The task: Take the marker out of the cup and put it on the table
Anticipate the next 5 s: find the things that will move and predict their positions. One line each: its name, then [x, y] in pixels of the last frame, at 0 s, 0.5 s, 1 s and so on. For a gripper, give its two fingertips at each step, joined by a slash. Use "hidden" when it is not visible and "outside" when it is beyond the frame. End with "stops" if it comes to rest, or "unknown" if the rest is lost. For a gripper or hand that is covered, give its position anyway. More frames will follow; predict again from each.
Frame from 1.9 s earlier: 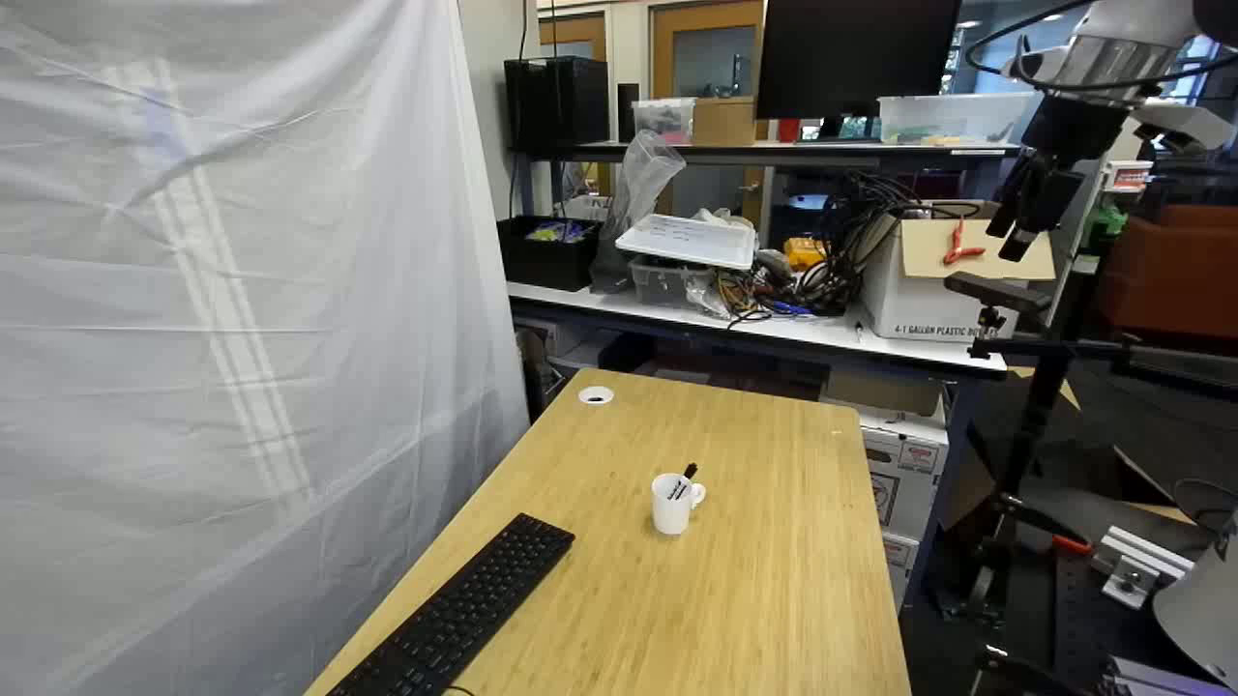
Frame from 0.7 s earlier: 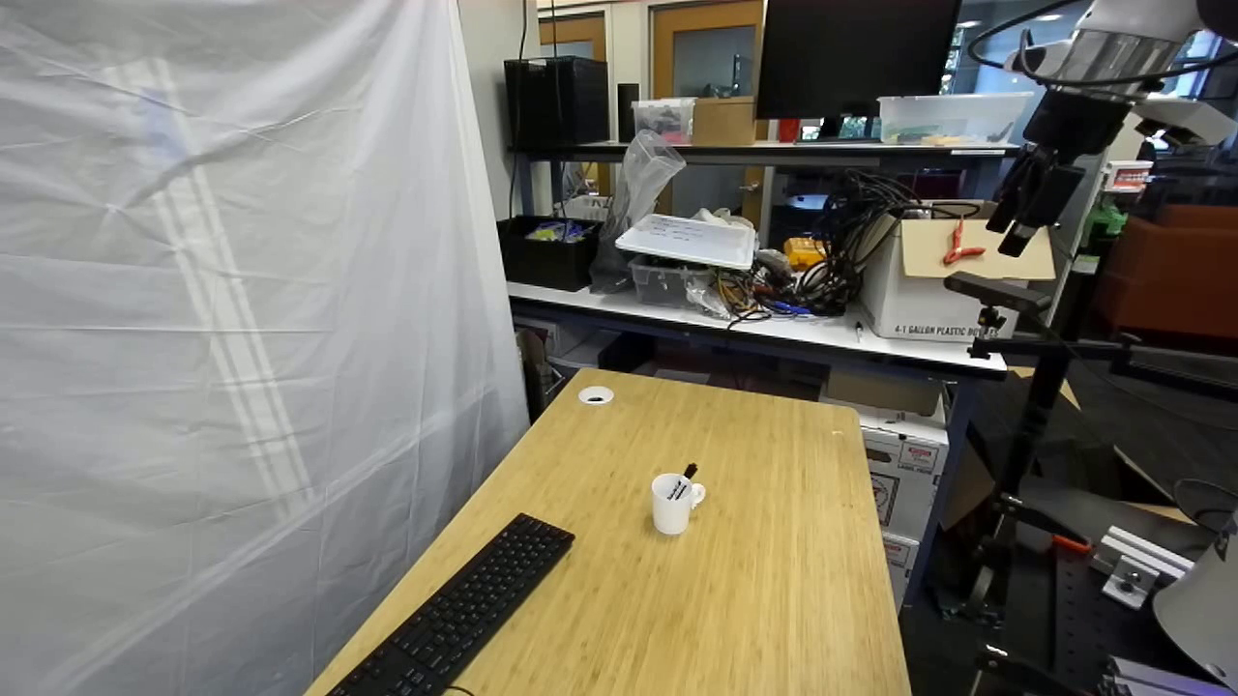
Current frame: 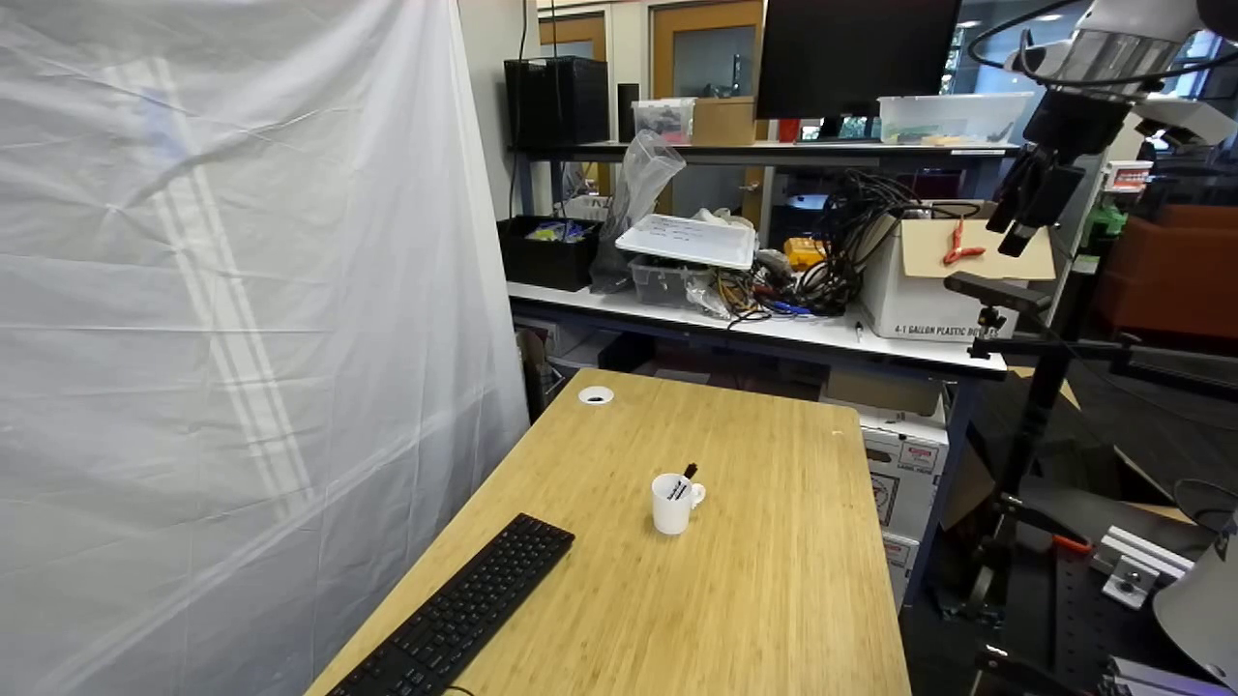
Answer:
gripper: [993, 229]/[1006, 252] [993, 229]/[1006, 252] [993, 229]/[1006, 252] [993, 229]/[1006, 252] [968, 260]/[964, 280] [845, 298]/[813, 318] [778, 316]/[727, 331] [754, 351]/[700, 361] [730, 369]/[679, 377] [725, 375]/[676, 383] [722, 386]/[675, 396]

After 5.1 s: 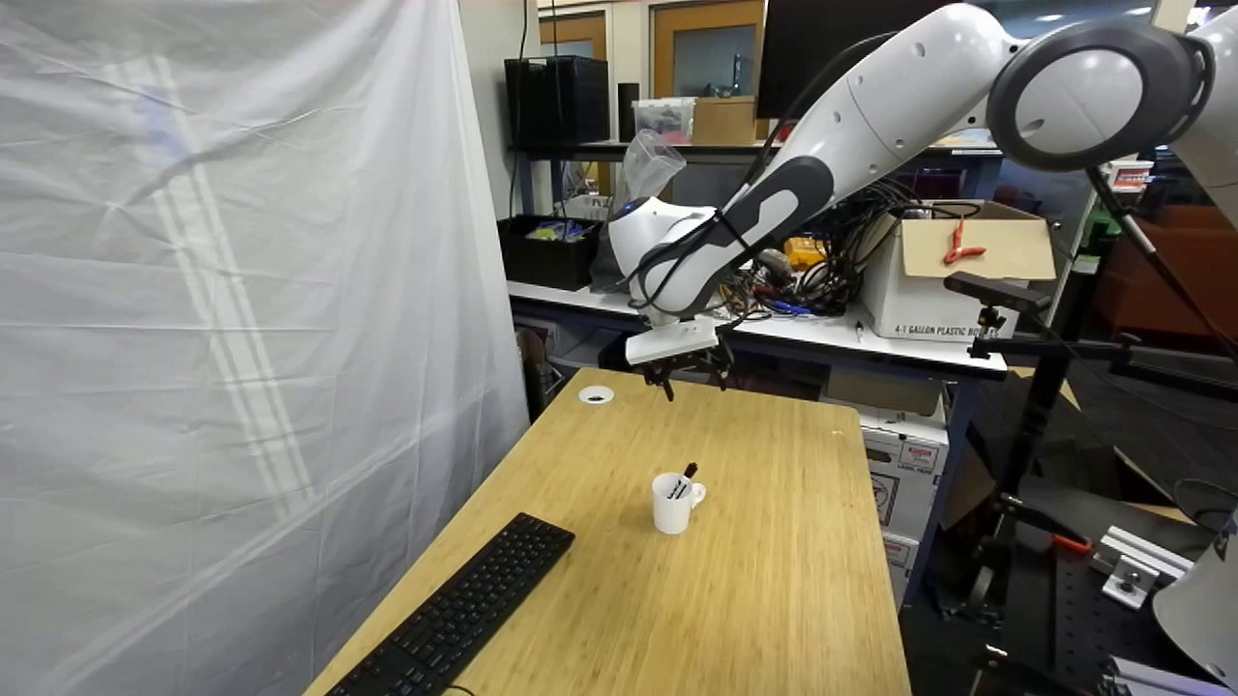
gripper: [721, 387]/[673, 397] [720, 394]/[673, 407] [716, 395]/[671, 418] [748, 381]/[715, 410] [765, 391]/[754, 422] [761, 411]/[772, 439] [757, 390]/[781, 412] [740, 385]/[766, 405] [731, 391]/[756, 412] [730, 391]/[755, 411] [725, 410]/[752, 431]

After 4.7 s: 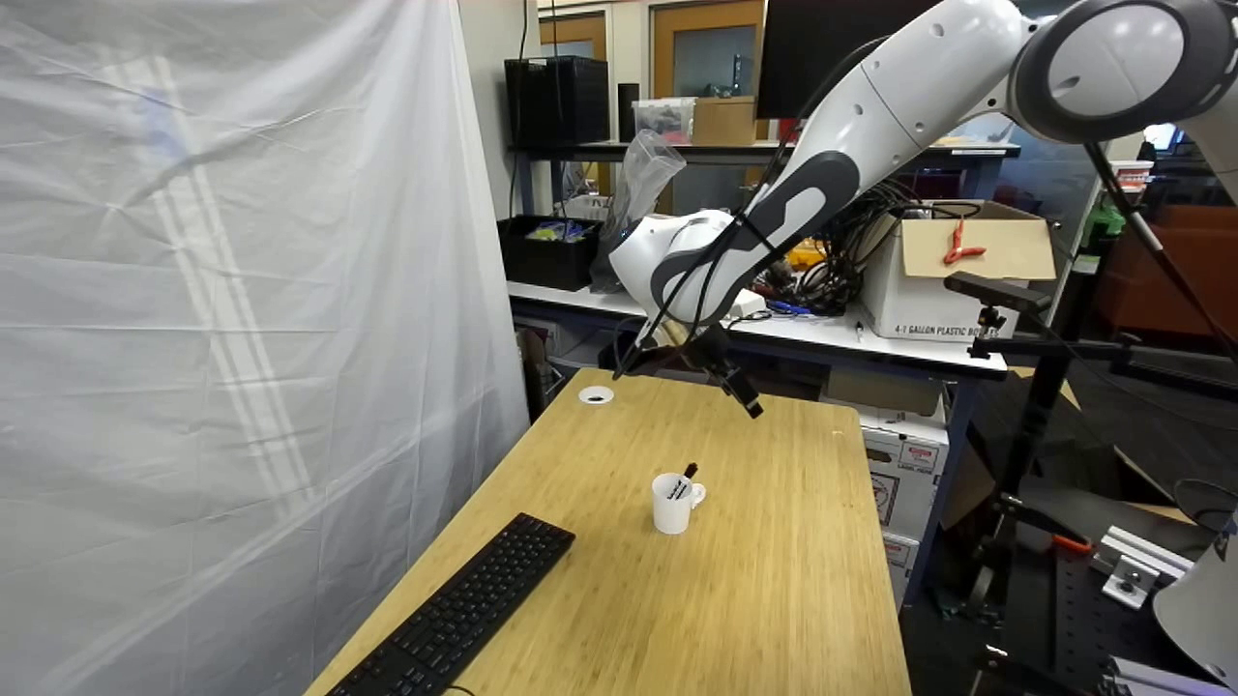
black and white marker: [677, 491] [677, 491] [677, 491] [677, 491] [677, 491] [677, 491] [675, 491] [673, 489] [676, 486] [676, 477] [667, 461]
gripper: [731, 393]/[756, 413] [717, 422]/[744, 443] [685, 445]/[716, 463] [673, 459]/[705, 474] [672, 461]/[703, 476] [673, 463]/[705, 476] [680, 470]/[700, 478] [689, 471]/[696, 474] [696, 466]/[702, 470] [699, 453]/[705, 457] [692, 436]/[697, 440]

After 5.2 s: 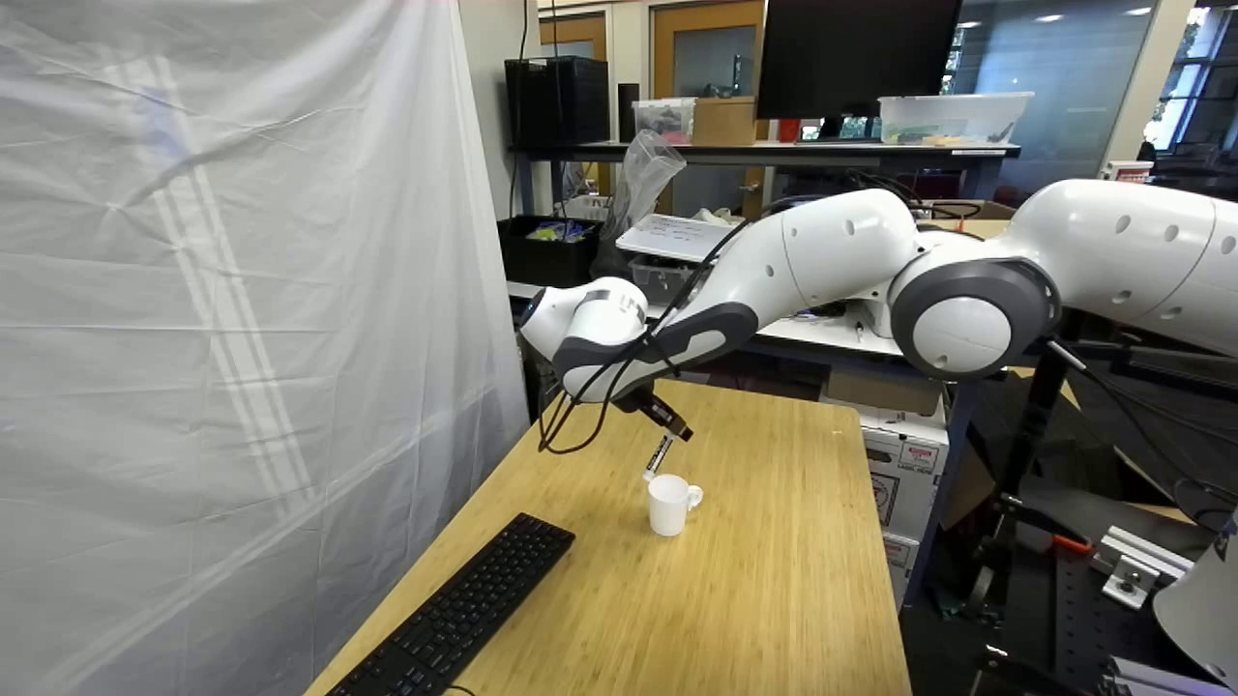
black and white marker: [660, 454] [622, 458] [609, 476] [606, 494] [640, 520] [671, 549] [668, 557] [662, 563] [657, 569] [654, 574] [659, 586]
gripper: [683, 432]/[688, 436] [651, 437]/[656, 441] [616, 463]/[620, 469] [634, 482]/[639, 489] [668, 507]/[674, 514] [701, 536]/[708, 544] [702, 546]/[708, 553] [693, 552]/[698, 559] [684, 559]/[690, 566] [681, 566]/[686, 573] [677, 565]/[687, 581]

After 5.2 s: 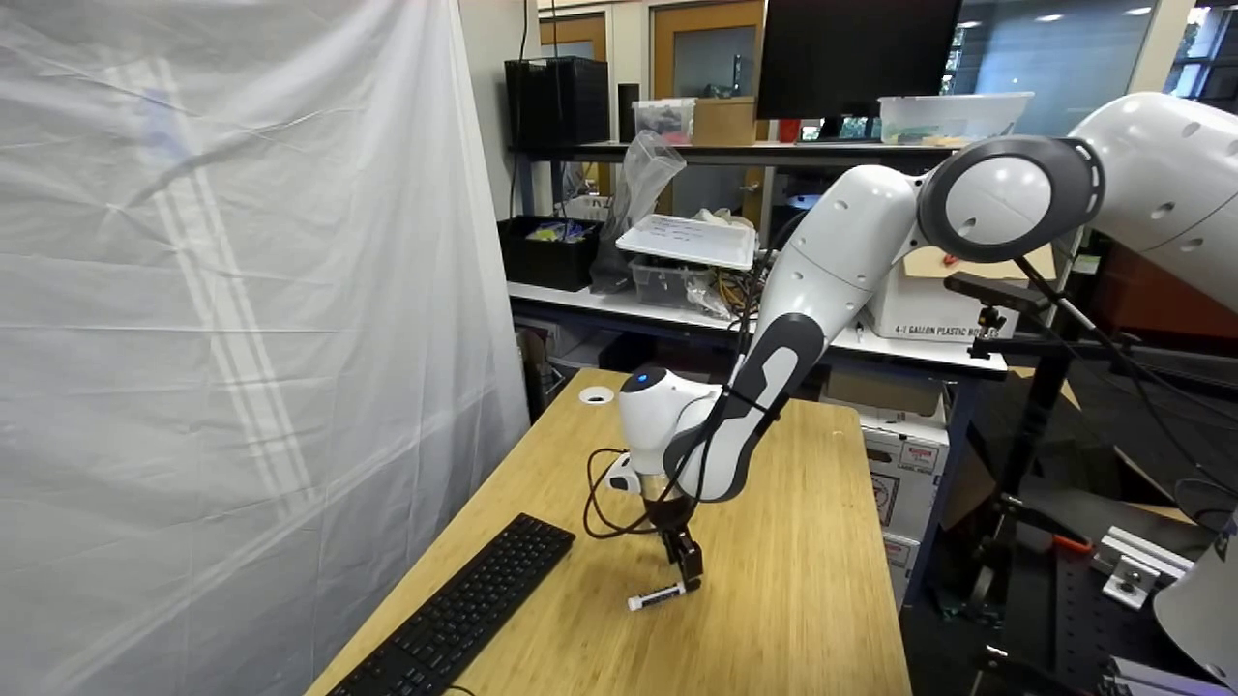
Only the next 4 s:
black and white marker: [663, 594] [676, 617] [692, 648] [710, 679] [723, 694] hidden hidden hidden hidden
gripper: [674, 560]/[689, 584] [667, 549]/[690, 584] [660, 538]/[683, 573] stops

